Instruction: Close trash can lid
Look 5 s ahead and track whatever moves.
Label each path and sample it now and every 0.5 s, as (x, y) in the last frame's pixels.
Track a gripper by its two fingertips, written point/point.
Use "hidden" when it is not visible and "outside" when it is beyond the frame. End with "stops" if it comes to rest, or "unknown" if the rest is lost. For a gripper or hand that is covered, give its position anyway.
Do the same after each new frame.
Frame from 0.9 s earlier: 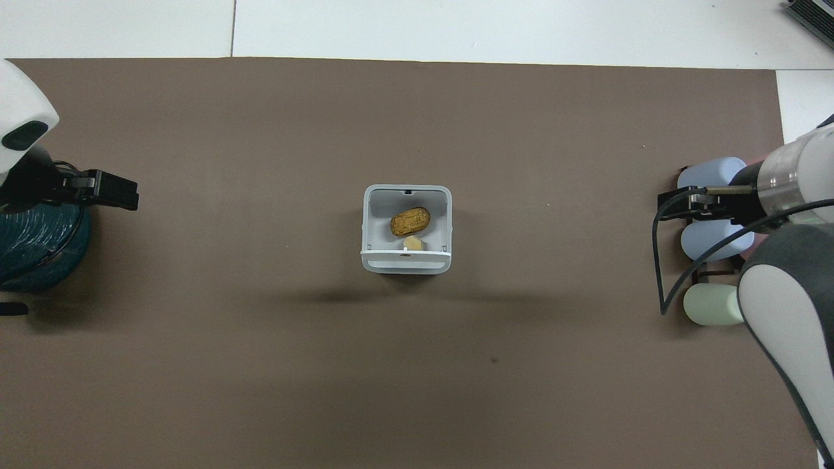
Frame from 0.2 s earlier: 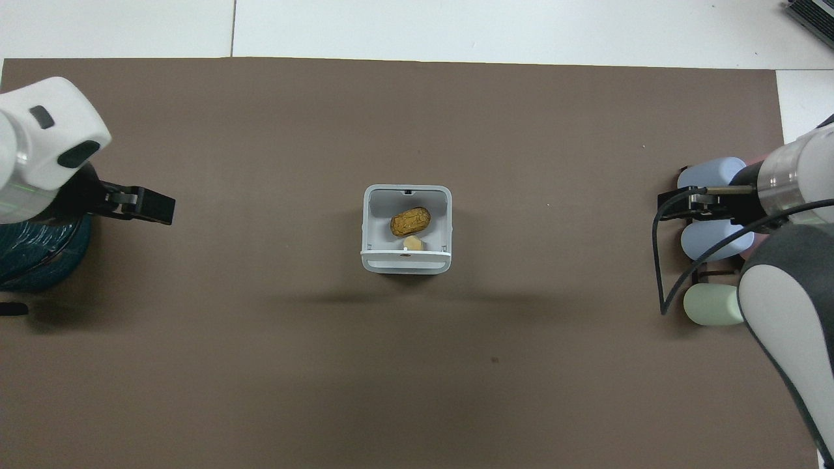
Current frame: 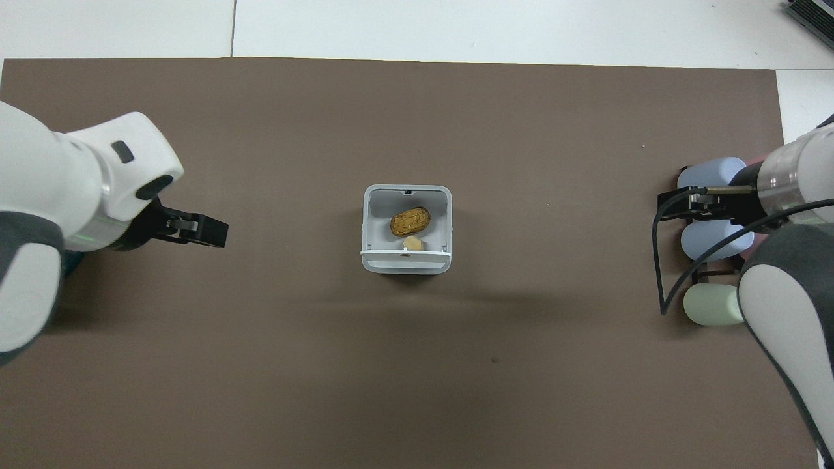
white trash can lid: (407, 258) (407, 258) (407, 258) (407, 244) (407, 234) stops
left gripper: (227, 232)/(225, 238) (346, 297)/(346, 304) (421, 319)/(421, 324) (425, 252)/(426, 258) (429, 222)/(431, 228) (433, 217)/(434, 223) (434, 214)/(436, 221) (427, 206)/(429, 213) (361, 190)/(362, 196) (197, 199)/(195, 206) (102, 205)/(99, 211)

